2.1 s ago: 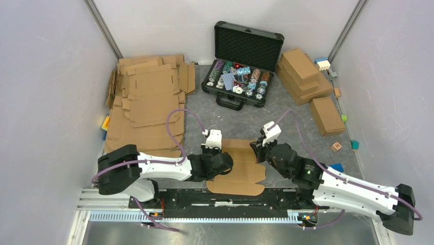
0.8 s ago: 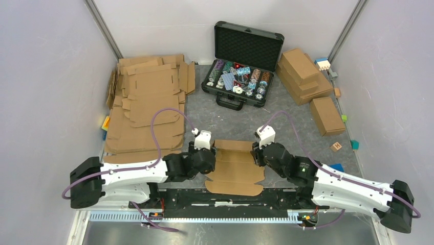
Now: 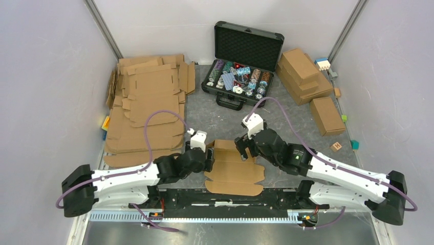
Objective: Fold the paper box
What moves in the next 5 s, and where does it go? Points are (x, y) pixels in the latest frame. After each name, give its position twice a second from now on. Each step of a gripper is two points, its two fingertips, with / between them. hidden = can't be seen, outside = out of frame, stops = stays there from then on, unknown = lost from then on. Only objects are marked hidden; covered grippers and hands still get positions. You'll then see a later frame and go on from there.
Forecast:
brown cardboard box with lid: (234, 167) (233, 167) (233, 167) (234, 168) (237, 170) (240, 172) (241, 172) (241, 173) (239, 172) stops
robot's left gripper: (200, 155)/(213, 159) (196, 152)/(209, 156) (204, 150)/(216, 156) (211, 150)/(218, 155) (215, 153)/(222, 160) (218, 155)/(226, 164) (220, 155)/(227, 161) (222, 154)/(224, 155) (220, 151)/(220, 151) (217, 147)/(222, 149) (220, 146)/(220, 146)
robot's right gripper: (238, 145)/(254, 134) (236, 144)/(252, 133) (236, 149)/(250, 139) (234, 149)/(246, 139) (233, 150)/(245, 140) (234, 151)/(246, 142) (234, 151)/(246, 142) (236, 151)/(247, 142) (234, 152)/(246, 144) stops

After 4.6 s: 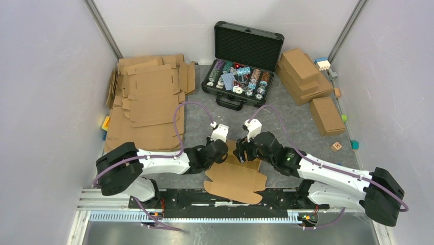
brown cardboard box with lid: (237, 172) (237, 171) (237, 170) (237, 169) (239, 162) (239, 157) (239, 154) (242, 151) (244, 149) (245, 148) (244, 142)
robot's left gripper: (219, 146)/(221, 147) (218, 146)/(221, 147) (216, 147)/(226, 151) (205, 155)/(216, 159) (199, 159)/(212, 162) (202, 165)/(213, 168) (212, 166)/(222, 168) (218, 153)/(228, 153) (227, 147)/(235, 146) (231, 144)/(237, 144) (239, 136)/(245, 136)
robot's right gripper: (234, 152)/(245, 145) (234, 152)/(246, 145) (238, 156)/(251, 146) (244, 149)/(253, 142) (252, 142)/(259, 139) (255, 148)/(266, 144) (252, 151)/(264, 148) (252, 161)/(264, 157) (255, 158)/(269, 154) (277, 152)/(277, 152) (256, 166)/(256, 166)

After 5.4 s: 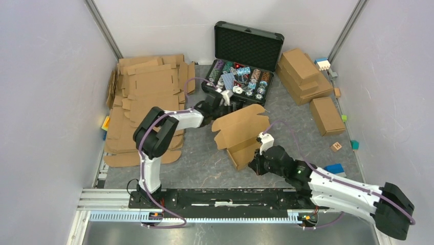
robot's left gripper: (236, 124)/(241, 124) (211, 129)/(216, 129) (213, 134)/(218, 134) (215, 133)/(220, 132) (216, 131)/(221, 130) (215, 131)/(220, 130) (215, 132)/(220, 131) (203, 144)/(208, 144) (210, 153)/(214, 153) (215, 158)/(219, 157) (220, 151)/(220, 151)
robot's right gripper: (249, 164)/(249, 164) (262, 141)/(264, 140) (259, 127)/(277, 122) (256, 119)/(270, 115) (260, 122)/(262, 121) (258, 125)/(264, 123) (261, 124)/(261, 124) (265, 126)/(266, 126) (256, 125)/(270, 121) (252, 120)/(263, 115) (250, 119)/(259, 115)

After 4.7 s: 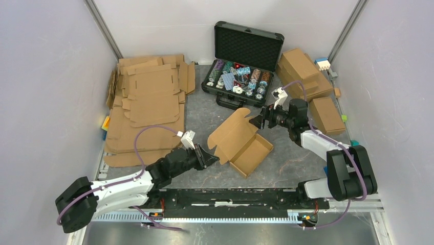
brown cardboard box with lid: (240, 142) (242, 138) (241, 132) (242, 132) (245, 134) (249, 137) (256, 141) (260, 146) (260, 147) (256, 142) (246, 129)
robot's left gripper: (218, 158)/(218, 157) (220, 148)/(220, 148) (219, 138)/(219, 138) (220, 135)/(220, 135) (224, 136)/(224, 136) (229, 136)/(229, 136) (234, 142)/(234, 142) (236, 145)/(236, 145) (236, 145)/(236, 145) (233, 139)/(233, 139) (218, 126)/(218, 126)
robot's right gripper: (250, 120)/(260, 115) (251, 120)/(258, 116) (257, 119)/(259, 118) (260, 120)/(260, 120) (265, 128)/(265, 128) (266, 131)/(267, 131) (269, 135)/(271, 135) (273, 139)/(276, 139) (268, 147)/(286, 146) (263, 150)/(280, 149) (255, 141)/(273, 139)

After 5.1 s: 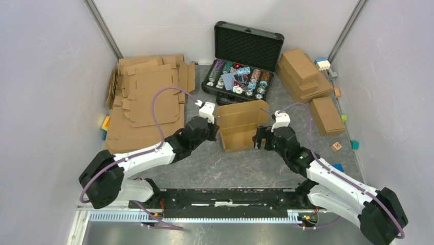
brown cardboard box with lid: (243, 126) (245, 127) (243, 127) (244, 127) (245, 127) (244, 128) (243, 132) (244, 136) (245, 142) stops
robot's left gripper: (218, 126)/(218, 126) (222, 127)/(222, 127) (221, 128)/(221, 128) (221, 128)/(221, 128) (221, 129)/(222, 129) (223, 129)/(223, 129) (224, 130)/(224, 130) (224, 136)/(224, 136) (221, 139)/(228, 142) (212, 140)/(224, 146) (230, 126)/(240, 135)
robot's right gripper: (254, 137)/(271, 135) (261, 118)/(280, 115) (259, 115)/(275, 108) (262, 117)/(269, 114) (265, 116)/(265, 116) (264, 120)/(264, 120) (261, 124)/(261, 124) (262, 131)/(262, 131) stops

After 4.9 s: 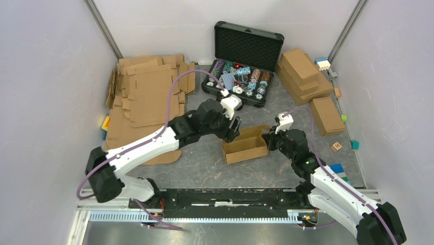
brown cardboard box with lid: (245, 144) (247, 147) (247, 148) (247, 148) (245, 149) (241, 149) stops
robot's left gripper: (228, 125)/(239, 134) (240, 136)/(240, 136) (240, 136)/(240, 136) (241, 138)/(241, 138) (241, 140)/(241, 140) (237, 147)/(237, 147) (238, 159)/(239, 160) (237, 158)/(243, 165) (231, 139)/(237, 146) (222, 140)/(230, 146) (225, 140)/(232, 144)
robot's right gripper: (262, 135)/(262, 135) (260, 136)/(265, 134) (260, 141)/(274, 137) (262, 151)/(269, 149) (258, 153)/(266, 150) (262, 147)/(272, 145) (263, 146)/(274, 142) (262, 147)/(274, 143) (260, 150)/(273, 145) (256, 154)/(268, 149) (256, 152)/(267, 148)

